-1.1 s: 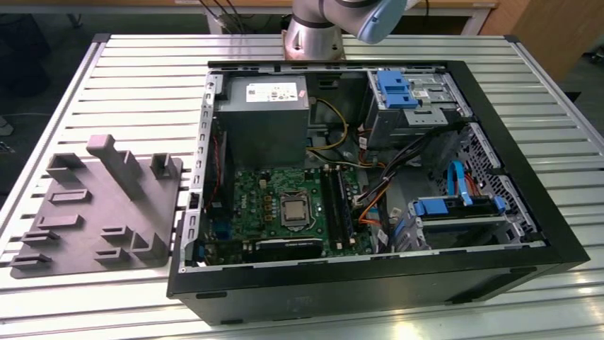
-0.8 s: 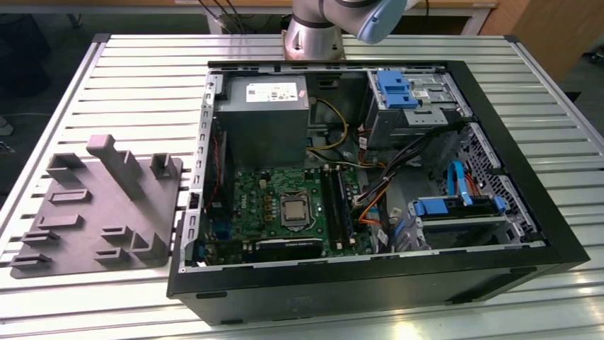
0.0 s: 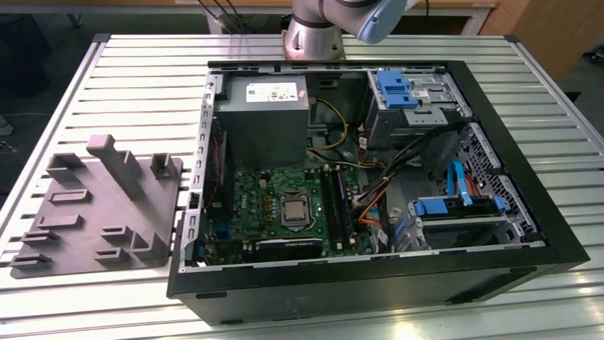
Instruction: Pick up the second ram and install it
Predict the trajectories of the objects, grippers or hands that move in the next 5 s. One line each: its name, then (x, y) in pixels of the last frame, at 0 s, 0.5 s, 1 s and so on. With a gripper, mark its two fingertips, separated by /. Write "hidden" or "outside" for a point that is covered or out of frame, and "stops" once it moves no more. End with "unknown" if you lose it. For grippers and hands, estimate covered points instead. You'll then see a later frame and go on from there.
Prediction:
RAM stick: (5, 147) (7, 146) (10, 145) (12, 144) (15, 143) (18, 143) (21, 143) (26, 143) (30, 143) (34, 143) (37, 143)

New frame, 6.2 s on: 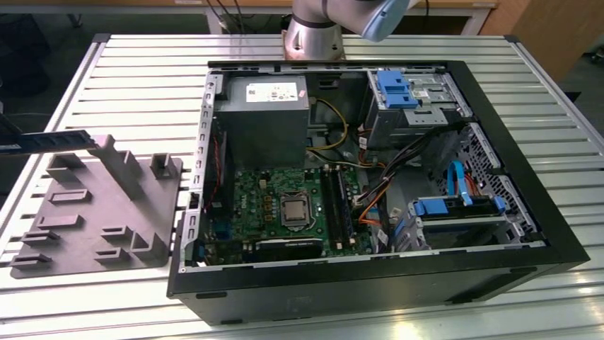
RAM stick: (44, 143) (47, 143) (51, 143) (55, 143) (58, 143) (63, 143) (68, 142) (75, 142) (82, 142) (89, 142) (96, 141)
gripper: (8, 146)/(7, 148) (15, 146)/(15, 147) (23, 146)/(22, 147) (31, 145)/(30, 147) (38, 145)/(38, 146) (47, 145)/(46, 146) (55, 144)/(54, 146) (62, 144)/(62, 145) (70, 144)/(70, 145) (77, 143)/(77, 145) (84, 143)/(84, 144)

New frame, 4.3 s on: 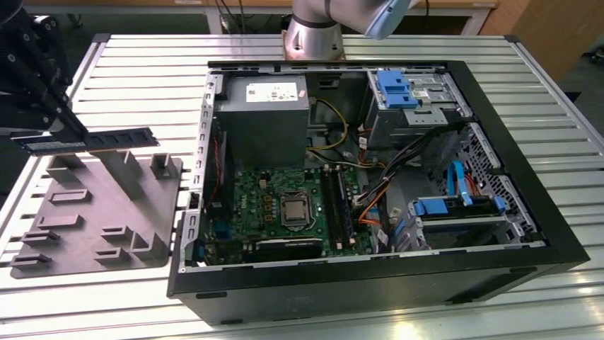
RAM stick: (86, 142) (93, 141) (101, 141) (109, 141) (119, 140) (128, 140) (134, 140) (141, 140) (148, 139) (154, 139) (161, 139)
gripper: (74, 143)/(74, 145) (82, 143)/(81, 145) (90, 143)/(89, 144) (98, 142)/(98, 144) (106, 142)/(106, 143) (115, 142)/(114, 143) (122, 141)/(122, 143) (131, 141)/(130, 142) (139, 141)/(139, 142) (147, 140)/(146, 142) (152, 140)/(152, 142)

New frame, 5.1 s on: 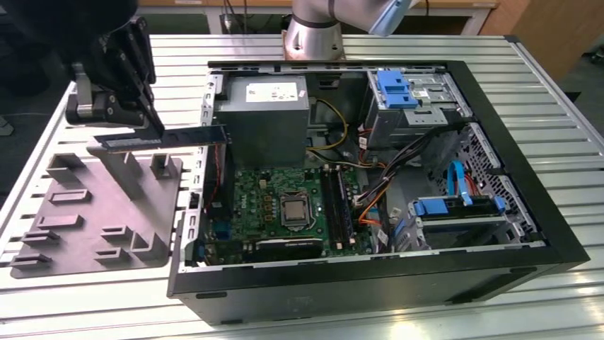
RAM stick: (162, 139) (169, 139) (176, 138) (183, 138) (192, 138) (202, 137) (213, 137) (222, 137) (224, 137) (227, 136) (230, 136)
gripper: (153, 140)/(153, 142) (159, 140)/(158, 141) (165, 140)/(164, 141) (173, 139)/(172, 141) (185, 139)/(185, 140) (203, 138)/(203, 139) (209, 138)/(209, 139) (212, 138)/(212, 139) (215, 137)/(215, 139) (218, 137)/(218, 139) (222, 137)/(222, 138)

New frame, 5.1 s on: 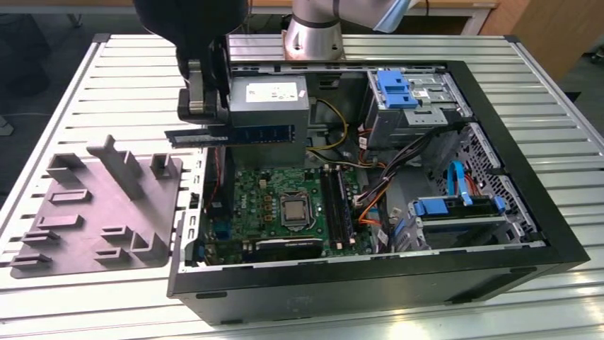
RAM stick: (230, 136) (232, 136) (234, 136) (234, 136) (235, 136) (236, 135) (236, 134) (237, 133) (238, 133) stops
gripper: (222, 137)/(222, 138) (224, 136)/(224, 138) (225, 136)/(225, 138) (226, 136)/(226, 138) (226, 136)/(226, 137) (227, 135)/(227, 137) (227, 134)/(227, 135) (228, 133)/(228, 135) (229, 132)/(229, 134) stops

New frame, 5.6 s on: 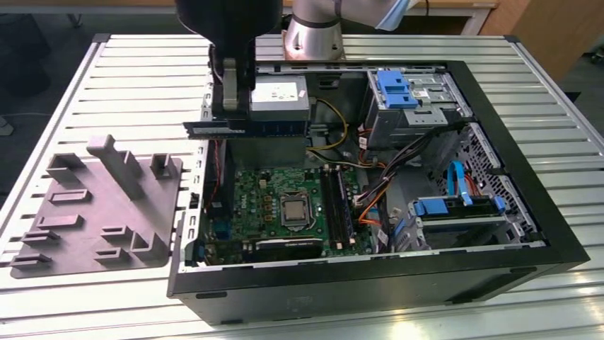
RAM stick: (246, 129) (249, 129) (251, 128) (254, 128) (256, 127) (257, 126) (260, 126) (263, 125) (268, 125) (274, 124) (279, 124)
gripper: (240, 130)/(240, 131) (245, 129)/(245, 130) (248, 129)/(248, 130) (249, 128)/(249, 129) (250, 127)/(250, 128) (251, 126)/(251, 128) (252, 126)/(252, 127) (256, 126)/(256, 127) (262, 125)/(262, 126) (269, 125)/(269, 126) (275, 124)/(275, 126)

